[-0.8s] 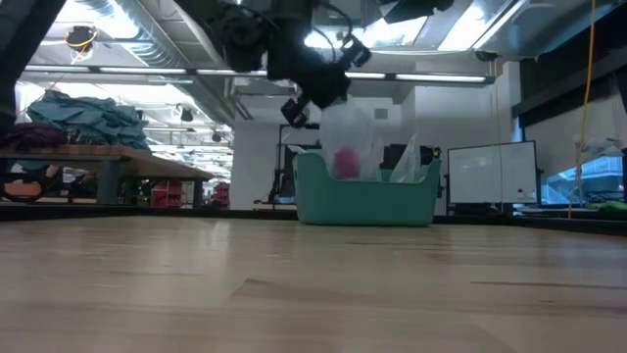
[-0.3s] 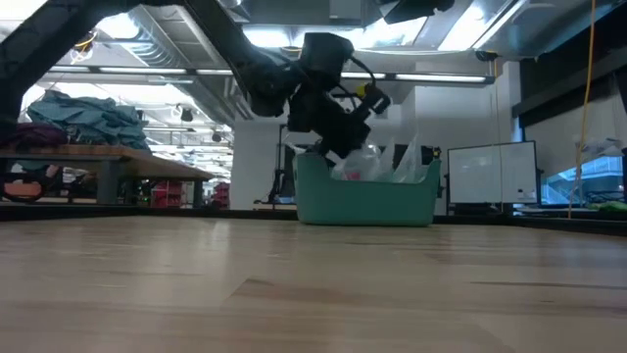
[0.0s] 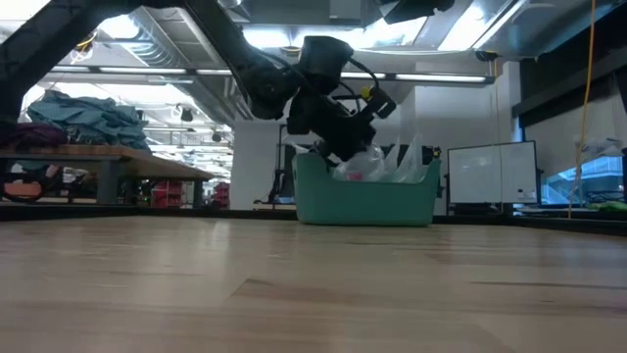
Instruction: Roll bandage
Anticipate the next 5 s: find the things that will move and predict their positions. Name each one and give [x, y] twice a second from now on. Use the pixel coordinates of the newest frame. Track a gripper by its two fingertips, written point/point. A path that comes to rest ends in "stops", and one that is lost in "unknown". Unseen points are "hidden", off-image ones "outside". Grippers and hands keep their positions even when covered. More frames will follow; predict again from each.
robot's left gripper: [365, 146]/[366, 145] [364, 140]/[375, 126] [354, 58]/[367, 45] [288, 0]/outside outside [174, 61]/[171, 50] [164, 57]/[150, 42] [161, 65]/[146, 53] [170, 87]/[161, 78] stops
robot's right gripper: [385, 23]/[384, 21] [386, 25]/[385, 23] [389, 18]/[388, 16] outside outside [475, 27]/[472, 33] [466, 73]/[462, 79] [470, 71]/[462, 77] [464, 88]/[457, 92] [457, 118]/[450, 116] [463, 146]/[456, 142]

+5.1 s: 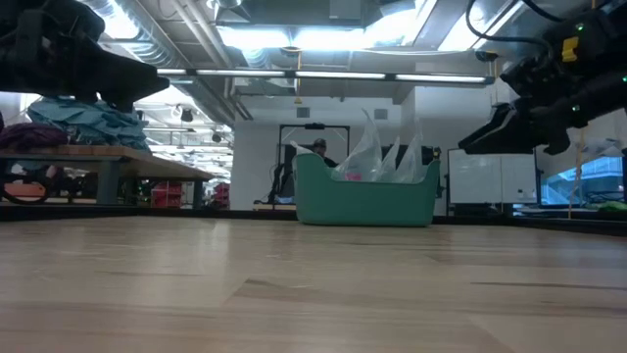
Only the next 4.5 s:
robot's right gripper: [463, 149]/[457, 145] [464, 146]/[458, 142] [472, 102]/[466, 100] [487, 83]/[475, 83] [490, 98]/[481, 96] stops

